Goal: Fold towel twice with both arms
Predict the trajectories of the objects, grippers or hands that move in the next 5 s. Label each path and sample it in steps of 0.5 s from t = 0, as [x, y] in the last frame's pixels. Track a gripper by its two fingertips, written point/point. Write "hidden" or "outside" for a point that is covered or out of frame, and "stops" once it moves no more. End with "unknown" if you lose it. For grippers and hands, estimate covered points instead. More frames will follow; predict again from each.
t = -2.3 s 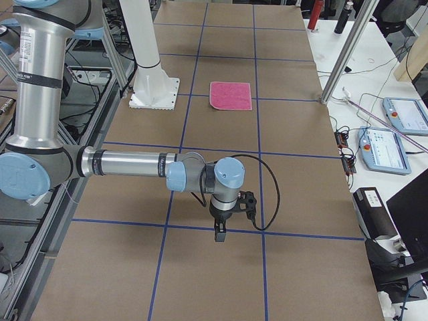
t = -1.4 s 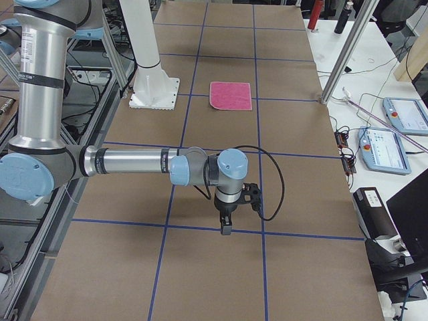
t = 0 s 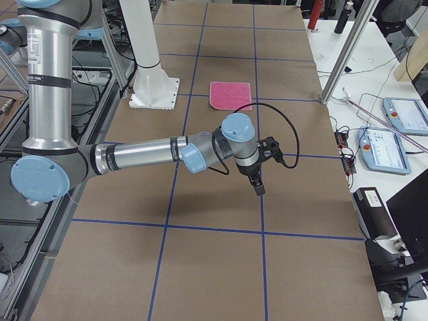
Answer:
robot's left gripper: outside [251, 9]/[246, 13] [246, 28]/[245, 30] [239, 47]/[240, 49] [229, 61]/[232, 63] [222, 67]/[226, 69] [221, 68]/[224, 71] [220, 68]/[224, 71] [220, 68]/[224, 71] [219, 69]/[223, 72] [214, 75]/[217, 78]
robot's right gripper: [250, 170]/[259, 190] [248, 145]/[252, 164] [242, 117]/[239, 134] [236, 103]/[228, 117] [228, 98]/[218, 111] [226, 95]/[216, 107] [223, 94]/[213, 104] [218, 100]/[211, 107] [215, 102]/[209, 108] [214, 104]/[213, 104] [215, 103]/[215, 103]

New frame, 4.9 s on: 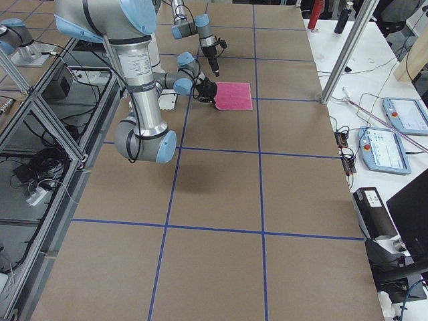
robot's left gripper: [214, 74]/[217, 77] [214, 78]/[216, 81] [214, 80]/[216, 83] stops

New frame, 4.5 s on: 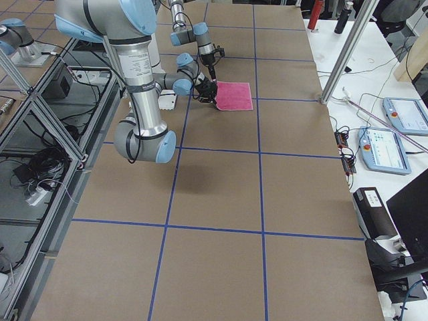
robot's left gripper: [215, 83]/[216, 85] [215, 83]/[215, 85] [213, 83]/[214, 85] [213, 83]/[213, 85] [213, 83]/[213, 84] [212, 83]/[212, 84] [210, 84]/[210, 85] [209, 84]/[209, 85] [209, 82]/[209, 82] [207, 78]/[207, 78] [211, 75]/[211, 75]
robot's right gripper: [216, 104]/[215, 104] [216, 104]/[215, 104] [216, 104]/[215, 104] [216, 104]/[216, 104] [216, 104]/[215, 104] [216, 104]/[215, 104] [216, 104]/[215, 104] [216, 104]/[216, 104] [216, 103]/[216, 103] [211, 97]/[211, 97] [208, 93]/[208, 93]

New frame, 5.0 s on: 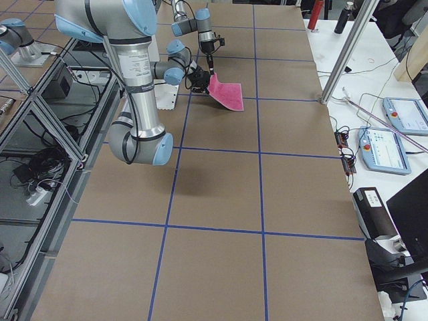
pink and grey towel: [224, 93] [226, 94] [227, 94] [229, 95] [230, 95] [231, 96] [232, 96] stops
robot's left gripper: [212, 75]/[212, 75] [218, 73]/[218, 73] [225, 75]/[225, 75] [229, 75]/[229, 75] [232, 78]/[232, 78] [234, 80]/[234, 80] [236, 79]/[236, 79] [237, 80]/[237, 80] [237, 80]/[237, 80] [238, 79]/[239, 82] [237, 74]/[239, 78]
robot's right gripper: [208, 94]/[208, 94] [214, 96]/[214, 96] [223, 95]/[223, 95] [230, 96]/[229, 96] [233, 99]/[233, 99] [234, 100]/[234, 100] [237, 101]/[237, 101] [238, 101]/[238, 101] [239, 102]/[239, 102] [245, 99]/[240, 105] [248, 90]/[239, 102]

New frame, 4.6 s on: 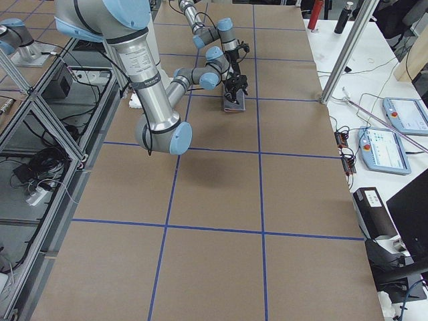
robot's left gripper: [237, 78]/[239, 81] [236, 73]/[238, 77] [229, 72]/[233, 76] [224, 77]/[228, 80] [224, 81]/[228, 83] [224, 82]/[228, 84] [224, 83]/[227, 85] [223, 84]/[226, 85] [224, 84]/[225, 84] [225, 84]/[225, 84] [227, 74]/[227, 74]
robot's right gripper: [246, 97]/[239, 104] [249, 91]/[241, 103] [257, 100]/[253, 113] [259, 110]/[258, 124] stops

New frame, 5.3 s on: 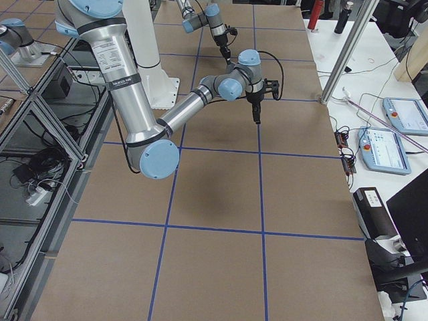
pink and grey towel: [233, 81] [232, 84] [231, 87] [230, 89] stops
robot's left gripper: [229, 65]/[229, 65] [229, 69]/[229, 69] [229, 81]/[229, 81] [227, 85]/[227, 85] [227, 89]/[227, 90] [227, 86]/[229, 89] [235, 69]/[235, 75] [240, 38]/[237, 46] [246, 12]/[241, 19] outside/[241, 3] outside
robot's right gripper: [259, 110]/[258, 123] [259, 110]/[258, 123] [259, 110]/[258, 123] [259, 110]/[258, 123] [259, 110]/[258, 124] [259, 110]/[259, 124] [263, 120]/[264, 135] [255, 159]/[261, 176] [238, 200]/[244, 222] [232, 215]/[236, 239] [232, 215]/[236, 239]

